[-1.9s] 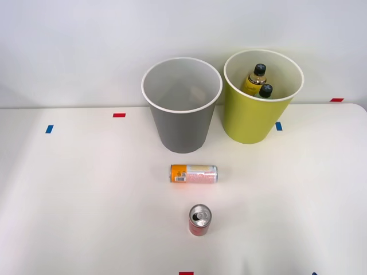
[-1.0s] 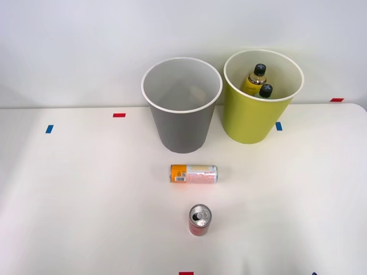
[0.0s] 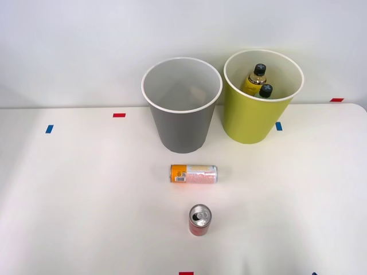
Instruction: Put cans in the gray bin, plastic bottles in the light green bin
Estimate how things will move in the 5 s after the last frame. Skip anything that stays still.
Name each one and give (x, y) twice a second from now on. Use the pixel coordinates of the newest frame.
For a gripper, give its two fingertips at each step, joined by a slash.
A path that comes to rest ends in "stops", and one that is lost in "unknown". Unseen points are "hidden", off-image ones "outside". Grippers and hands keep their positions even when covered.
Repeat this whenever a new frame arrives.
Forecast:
robot's right gripper: outside outside outside outside outside/(273, 260) (216, 273)/(252, 243) (210, 263)/(244, 233) (198, 243)/(229, 215) (185, 233)/(216, 205) (179, 227)/(208, 199) (184, 220)/(199, 205)

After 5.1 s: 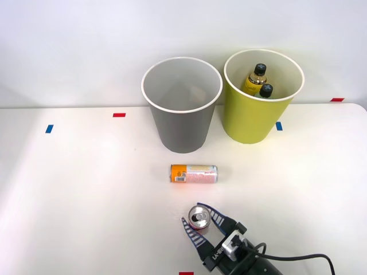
red soda can: (199, 221) (204, 221) (211, 205) (210, 179) (203, 135) (194, 85) (184, 58) (181, 78) (177, 98) (175, 115) hidden
robot's right gripper: (185, 219)/(197, 207) (192, 215)/(196, 210) (204, 198)/(206, 196) (199, 171)/(201, 170) (191, 126)/(194, 125) (185, 67)/(188, 66) (173, 39)/(175, 38) (164, 31)/(167, 30) (149, 40)/(179, 28) (159, 58)/(196, 40) (185, 108)/(223, 87)

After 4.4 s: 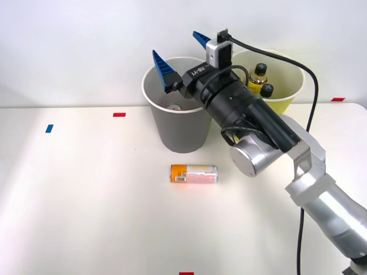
robot's right gripper: (156, 52)/(193, 35) (178, 96)/(217, 75) (214, 157)/(251, 136) (236, 194)/(274, 178) (258, 222)/(300, 209) (268, 240)/(312, 231) (265, 236)/(307, 230) (275, 255)/(325, 249) outside/(320, 273) outside outside

